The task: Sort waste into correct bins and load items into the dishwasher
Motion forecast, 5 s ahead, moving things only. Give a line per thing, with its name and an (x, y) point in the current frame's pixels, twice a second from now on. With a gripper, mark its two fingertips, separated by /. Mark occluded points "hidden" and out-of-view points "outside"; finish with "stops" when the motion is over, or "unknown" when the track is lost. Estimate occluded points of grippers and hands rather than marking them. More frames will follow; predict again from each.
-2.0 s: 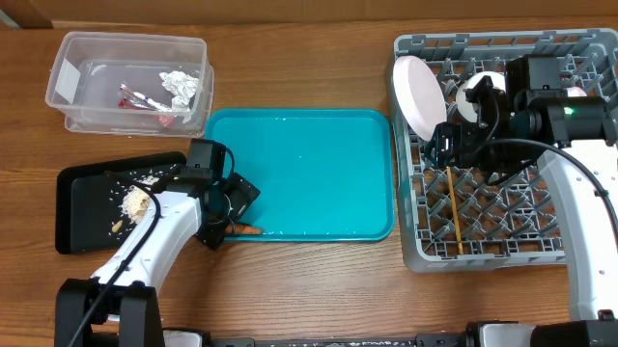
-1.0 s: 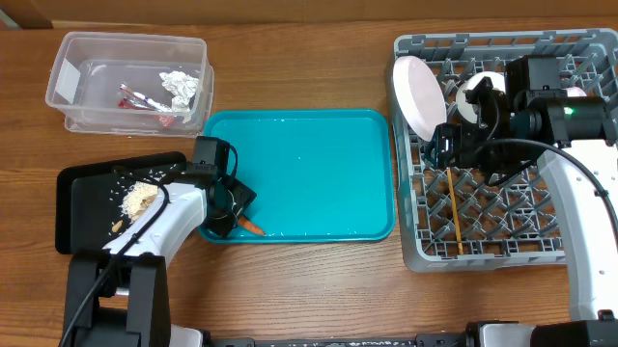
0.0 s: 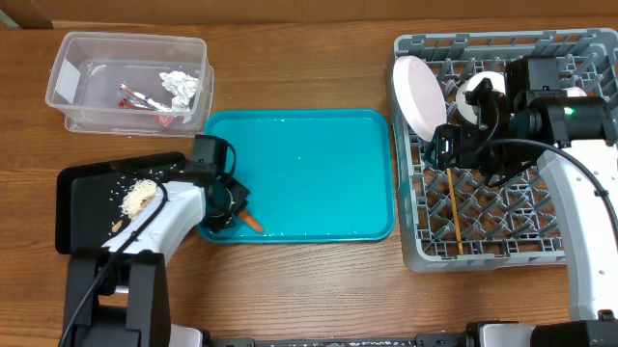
orange carrot: (240, 213) (168, 194) (116, 208) (106, 222) (104, 222) hidden hidden hidden (104, 222) stops
robot's left gripper: (234, 213)/(239, 207) (158, 183)/(163, 176) (95, 208)/(98, 201) (100, 226)/(103, 218) (76, 216)/(95, 184) (172, 135)/(219, 121) (181, 211)/(233, 198) (173, 230)/(226, 222) (153, 252)/(210, 248) stops
robot's right gripper: (427, 159)/(475, 161) (429, 160)/(478, 162) (430, 164)/(479, 166) (430, 166)/(479, 168) (430, 157)/(478, 159) (407, 106)/(447, 106) (432, 175)/(481, 181) (449, 187)/(504, 184) (465, 247)/(525, 238) (463, 254)/(522, 246) (462, 234)/(520, 227)

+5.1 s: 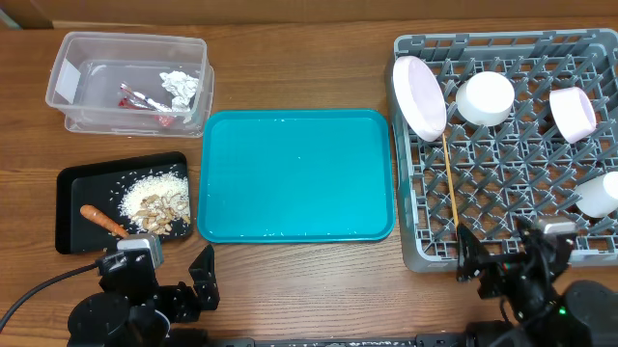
robot's left gripper: (154, 254)/(211, 248) (154, 254)/(211, 248) (154, 254)/(211, 248) (154, 254)/(211, 248) (154, 254)/(211, 248) (152, 256)/(209, 250) (166, 231)/(216, 226) (170, 199)/(223, 201) (177, 201)/(229, 207) stops
robot's right gripper: (458, 227)/(515, 219) (438, 204)/(490, 191) stops

